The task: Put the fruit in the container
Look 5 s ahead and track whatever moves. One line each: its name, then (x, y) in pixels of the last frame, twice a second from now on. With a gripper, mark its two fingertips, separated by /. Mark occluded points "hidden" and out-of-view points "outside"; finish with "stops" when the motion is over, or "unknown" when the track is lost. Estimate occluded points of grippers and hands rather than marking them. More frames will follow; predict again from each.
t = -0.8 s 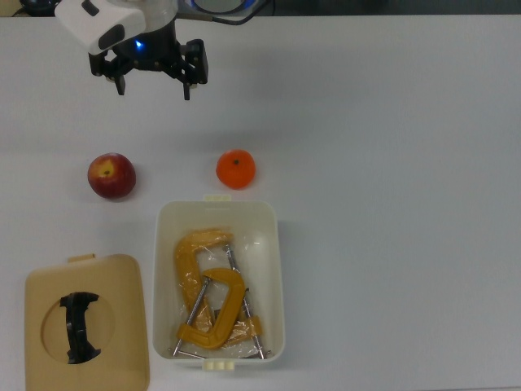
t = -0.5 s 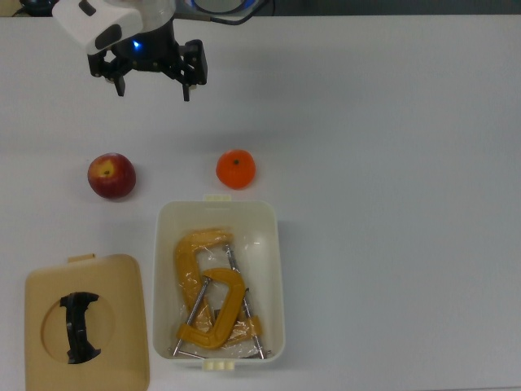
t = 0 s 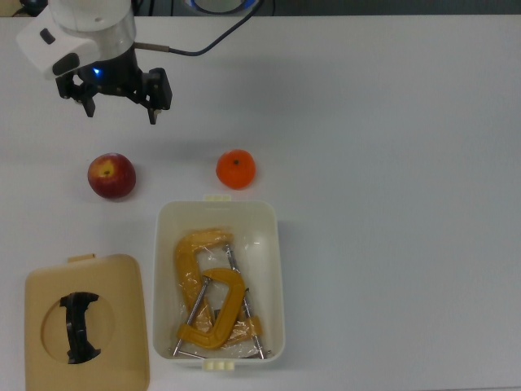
red apple: (112, 176) (112, 176) (112, 176) (115, 176) (109, 176) (99, 159) (166, 211) (188, 247) (190, 254) stops
gripper: (95, 113)/(152, 120) (79, 124)/(134, 130) (90, 149)/(141, 154) (95, 169)/(143, 175) (91, 170)/(134, 177) (78, 148)/(125, 158) (150, 196)/(195, 211) (175, 217)/(225, 236) (189, 165)/(244, 178) (217, 161)/(267, 169) (220, 163)/(267, 169)

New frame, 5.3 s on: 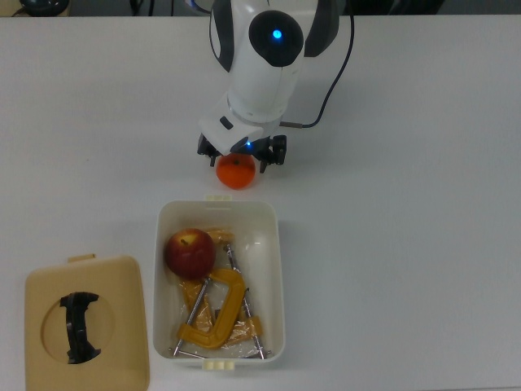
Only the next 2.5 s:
orange mandarin: (236, 169) (233, 170) (233, 167) (221, 182) (229, 227) (255, 255)
gripper: (217, 164)/(263, 170) (218, 167)/(254, 172) (215, 164)/(257, 171) (200, 179)/(244, 189) (200, 206)/(251, 221) (193, 180)/(248, 191)

